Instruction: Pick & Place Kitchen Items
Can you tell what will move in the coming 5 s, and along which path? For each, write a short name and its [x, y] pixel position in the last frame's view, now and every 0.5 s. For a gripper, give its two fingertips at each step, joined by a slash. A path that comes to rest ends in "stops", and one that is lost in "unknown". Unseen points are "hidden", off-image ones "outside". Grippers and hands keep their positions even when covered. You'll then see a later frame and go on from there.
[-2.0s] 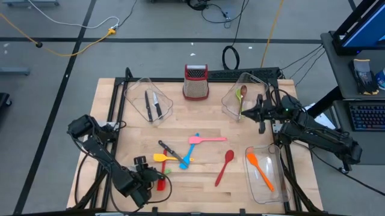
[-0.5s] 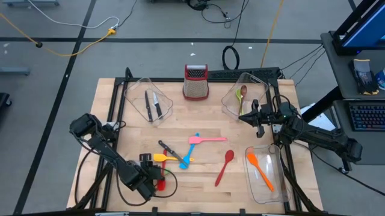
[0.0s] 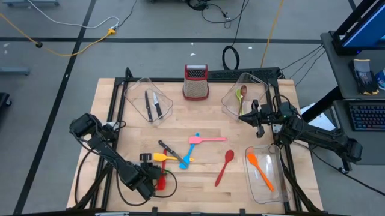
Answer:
black-handled steel knife: hidden [145, 166] [156, 155] [175, 150] [184, 152] [183, 156] [184, 159] [187, 159] [185, 161] [183, 161] [182, 161]
robot's left gripper: [152, 167]/[152, 172] [146, 161]/[146, 164] [161, 152]/[161, 155] [184, 148]/[184, 151] [191, 148]/[192, 151] [191, 155]/[192, 158] [187, 157]/[188, 159] [192, 157]/[194, 159] [192, 156]/[193, 158] [188, 158]/[190, 159] [189, 157]/[190, 158]
robot's right gripper: [239, 117]/[239, 117] [239, 117]/[239, 117] [240, 128]/[240, 128] [238, 136]/[238, 136] [239, 149]/[239, 149] [214, 155]/[214, 155] [211, 154]/[211, 154] [212, 153]/[212, 152] [205, 156]/[204, 150] [195, 152]/[194, 146] [195, 149]/[194, 145]

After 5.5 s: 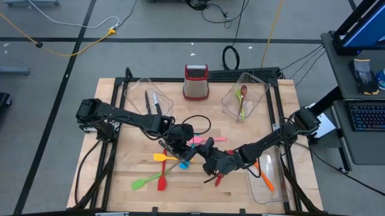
black-handled steel knife: [180, 161] [178, 162] [177, 162] [179, 161] [181, 161] [188, 153] [187, 141] [179, 129] [179, 132] [185, 135] [187, 141]
robot's left gripper: [189, 156]/[190, 158] [188, 156]/[190, 157] [188, 156]/[190, 158] [188, 154]/[190, 156] [194, 145]/[198, 150] [194, 121]/[197, 128] [169, 105]/[172, 115] [158, 108]/[161, 119] [162, 121]/[165, 132] [171, 133]/[173, 145] [181, 136]/[181, 149]
robot's right gripper: [195, 149]/[194, 147] [195, 151]/[195, 149] [195, 152]/[194, 150] [196, 152]/[196, 150] [200, 152]/[199, 150] [200, 149]/[200, 147] [197, 138]/[197, 135] [195, 132]/[196, 129] [191, 137]/[191, 133] [193, 141]/[193, 138] [196, 147]/[195, 144]

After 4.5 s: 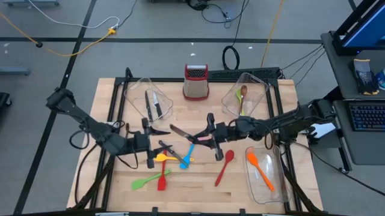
black-handled steel knife: [185, 135] [187, 141] [189, 145] [190, 145] [187, 141] [186, 137] [179, 124] [171, 108] [160, 102] [149, 103] [152, 104]
robot's left gripper: [171, 133]/[173, 145] [181, 136]/[181, 149] [188, 135]/[188, 147] [193, 136]/[193, 148] [194, 134]/[194, 144] [195, 137]/[195, 140] [192, 129]/[193, 132] [180, 117]/[182, 119] [166, 104]/[167, 104] [159, 99]/[160, 99] [152, 106]/[154, 106]
robot's right gripper: [193, 141]/[193, 138] [196, 147]/[195, 144] [196, 148]/[196, 145] [193, 146]/[193, 143] [192, 145]/[192, 142] [192, 143]/[192, 140] [192, 146]/[192, 136] [196, 151]/[195, 144] [205, 157]/[204, 156] [228, 152]/[228, 152] [232, 151]/[232, 151]

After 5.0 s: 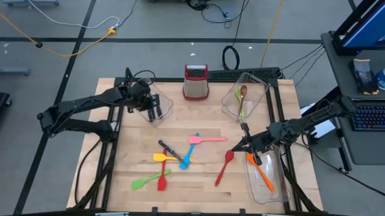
robot's left gripper: [152, 106]/[154, 106] [151, 107]/[152, 107] [152, 110]/[153, 109] [153, 112]/[155, 112] [150, 113]/[155, 112] [151, 108]/[156, 106] [157, 102]/[159, 102] [163, 130]/[164, 133] [164, 149]/[165, 153] [168, 149]/[168, 153] [169, 146]/[169, 150]

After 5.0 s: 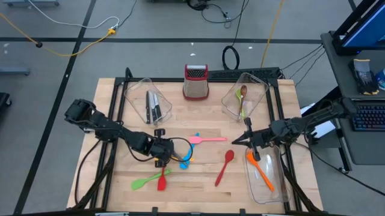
robot's right gripper: [232, 143]/[232, 143] [240, 142]/[240, 142] [248, 138]/[248, 138] stops

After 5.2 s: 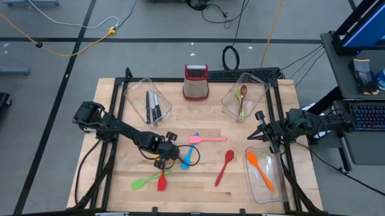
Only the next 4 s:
knife with riveted black handle: [173, 154] [176, 148] [176, 125] [155, 110] [146, 109] [142, 104] [145, 100] stops
robot's left gripper: [174, 150]/[173, 152] [177, 140]/[177, 143] [172, 125]/[173, 127] [151, 116]/[154, 117] [149, 108]/[151, 109] [141, 100]/[143, 100] [144, 98]/[146, 98] [141, 104]/[143, 104] [143, 102]/[145, 101]

